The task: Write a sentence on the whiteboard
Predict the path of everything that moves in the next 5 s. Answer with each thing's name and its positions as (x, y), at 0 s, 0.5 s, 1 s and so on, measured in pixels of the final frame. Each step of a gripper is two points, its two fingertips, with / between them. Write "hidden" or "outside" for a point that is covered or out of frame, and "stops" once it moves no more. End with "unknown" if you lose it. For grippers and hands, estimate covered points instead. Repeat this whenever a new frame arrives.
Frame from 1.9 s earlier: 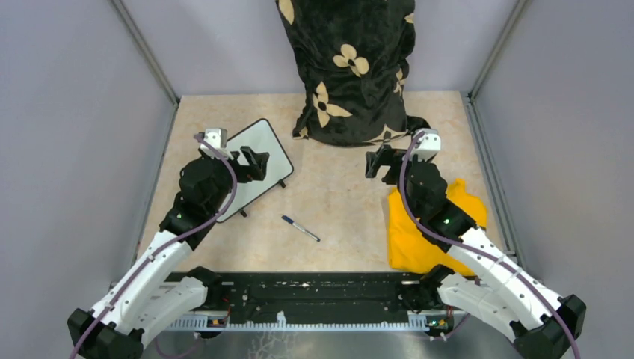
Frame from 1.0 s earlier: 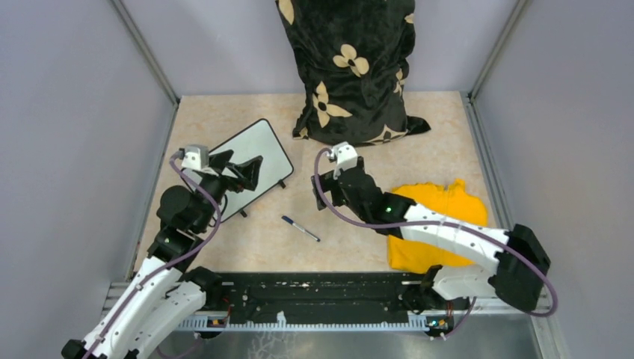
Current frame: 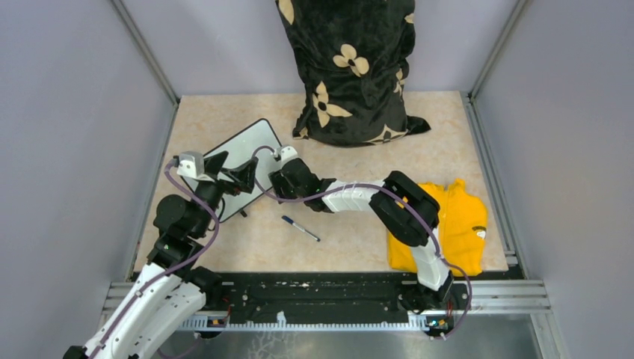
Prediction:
small whiteboard: (243, 171) (243, 171) (244, 168) (276, 166) (301, 163) (311, 160) stops
robot's right gripper: (275, 192)/(290, 184) (279, 189)/(289, 184) (283, 186)/(286, 184) (310, 192)/(314, 191) (338, 195)/(342, 195) (340, 194)/(344, 194) (342, 196)/(345, 195) (339, 202)/(353, 200) (327, 203)/(343, 197) (300, 214)/(318, 203) (297, 232)/(310, 220)

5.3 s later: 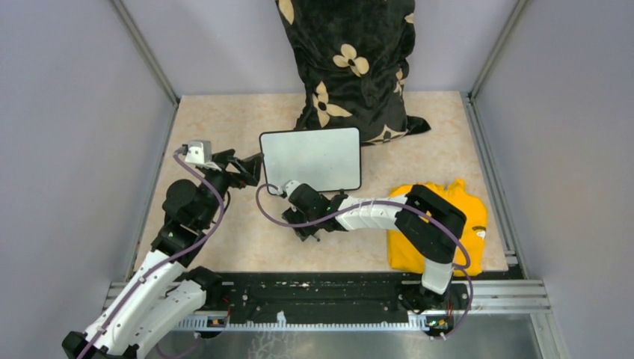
white marker pen: (302, 229) (302, 229) (313, 226) (324, 224) (336, 213) (334, 216) (320, 218) (312, 217) stops
blue marker cap: hidden hidden hidden (314, 206) (331, 193) (330, 197) (315, 200) (308, 199) stops
robot's left gripper: (234, 149)/(262, 153) (233, 149)/(260, 153) (231, 149)/(258, 152) (233, 149)/(260, 152) (267, 158)/(285, 170) (297, 176)/(304, 197) (310, 190)/(311, 206) (310, 190)/(310, 205) (310, 194)/(310, 199) (310, 197)/(310, 200) (310, 201)/(310, 201)
robot's right gripper: (298, 234)/(308, 224) (300, 230)/(307, 222) (300, 228)/(301, 227) (322, 229)/(323, 229) (341, 211)/(341, 211) (334, 213)/(334, 212) (320, 216)/(320, 215) (309, 215)/(310, 214) (309, 214)/(309, 213) (309, 214)/(309, 214) (300, 222)/(306, 210)

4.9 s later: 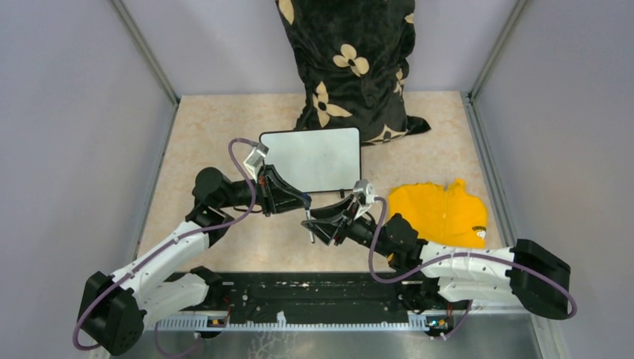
white marker pen: (309, 220) (308, 221) (308, 223) (307, 224) (308, 226) (310, 227) (316, 238) (337, 232) (356, 227) stops
blue marker cap: (306, 201) (305, 203) (303, 205) (302, 206) (303, 208) (302, 208) (297, 194) hidden hidden hidden (257, 213)
robot's left gripper: (310, 201)/(310, 201) (308, 204)/(308, 204) (308, 204)/(308, 205) (305, 204)/(305, 204) (305, 205)/(305, 206) (304, 204)/(304, 204) (299, 188)/(299, 188) (273, 171)/(273, 171) (260, 209)/(260, 209) (254, 215)/(256, 214) (253, 212)/(257, 210)
robot's right gripper: (302, 220)/(307, 211) (301, 219)/(305, 209) (298, 222)/(299, 220) (298, 223)/(298, 221) (300, 226)/(300, 224) (301, 226)/(302, 224) (308, 236)/(309, 234) (346, 219)/(348, 218) (351, 222)/(353, 222) stops

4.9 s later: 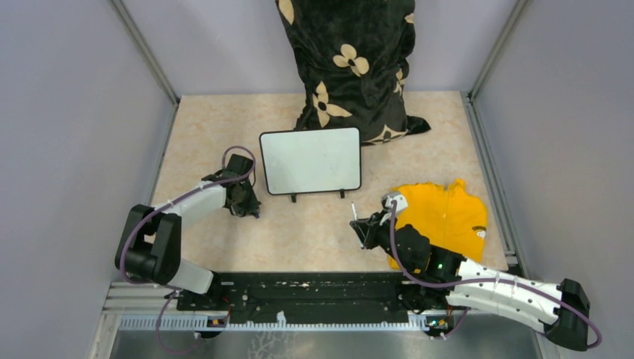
white marker pen: (358, 225) (358, 224) (358, 226) (343, 222) (328, 218) (320, 217) (319, 211) (310, 217) (308, 217) (308, 216) (310, 212)
robot's left gripper: (253, 212)/(257, 211) (253, 212)/(259, 210) (244, 202)/(260, 195) (266, 158)/(283, 161) (267, 162)/(286, 159) (277, 166)/(293, 176) (296, 180)/(300, 197) (302, 190)/(302, 206) (304, 199)/(303, 205) (305, 204)/(305, 204) (304, 198)/(304, 198)
robot's right gripper: (352, 221)/(354, 220) (354, 220)/(356, 219) (353, 223)/(355, 222) (337, 216)/(339, 214) (322, 214)/(324, 212) (316, 209)/(318, 208) (311, 209)/(312, 207) (301, 214)/(302, 212) (299, 215)/(300, 213) (299, 215)/(299, 213) (298, 220)/(303, 209)

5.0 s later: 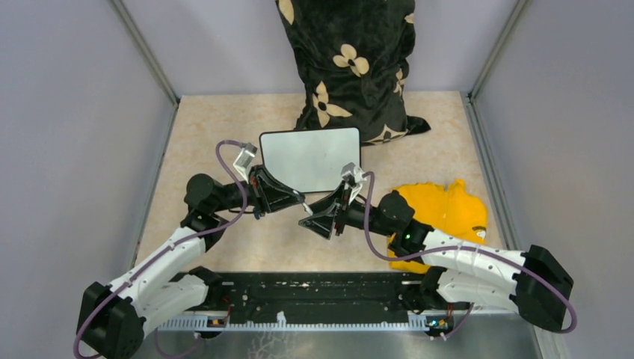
white marker pen: (310, 211) (304, 186) (300, 171) (301, 166) (303, 165) (304, 166) (304, 166) (304, 166) (308, 166) (326, 169) (348, 178)
robot's left gripper: (304, 197)/(304, 197) (292, 170)/(292, 170) (283, 158)/(283, 158) (276, 153)/(276, 153) (281, 154)/(281, 154) (281, 153)/(281, 153) (281, 153)/(281, 153) (281, 153)/(281, 153) (281, 158)/(277, 155) (247, 164)/(265, 162) (233, 173)/(257, 169)
robot's right gripper: (299, 220)/(304, 208) (312, 196)/(320, 183) (304, 180)/(309, 171) (298, 166)/(302, 161) (295, 161)/(298, 158) (293, 160)/(295, 159) (293, 160)/(295, 159) (293, 160)/(294, 159) (296, 161)/(297, 160) (327, 167)/(329, 167) (348, 175)/(351, 175)

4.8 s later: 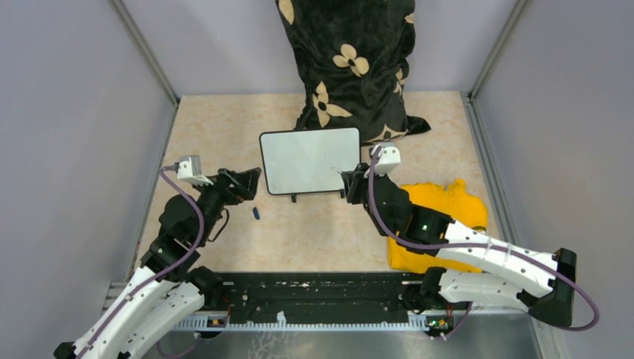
white marker pen: (346, 177) (347, 178) (343, 178) (343, 180) (346, 182) (346, 190) (348, 185) (357, 185) stops
robot's left gripper: (235, 171)/(258, 168) (230, 173)/(256, 170) (230, 171)/(258, 169) (236, 174)/(263, 172) (248, 178)/(275, 176) (270, 189)/(291, 190) (287, 196)/(300, 196) (289, 200)/(300, 199) (292, 200)/(298, 199) (293, 199)/(297, 199) (298, 206)/(301, 206)
robot's right gripper: (345, 172)/(348, 172) (344, 172)/(346, 172) (335, 175)/(338, 174) (335, 173)/(338, 173) (340, 172)/(343, 172) (336, 184)/(339, 183) (343, 180)/(346, 179) (355, 179)/(358, 178) stops

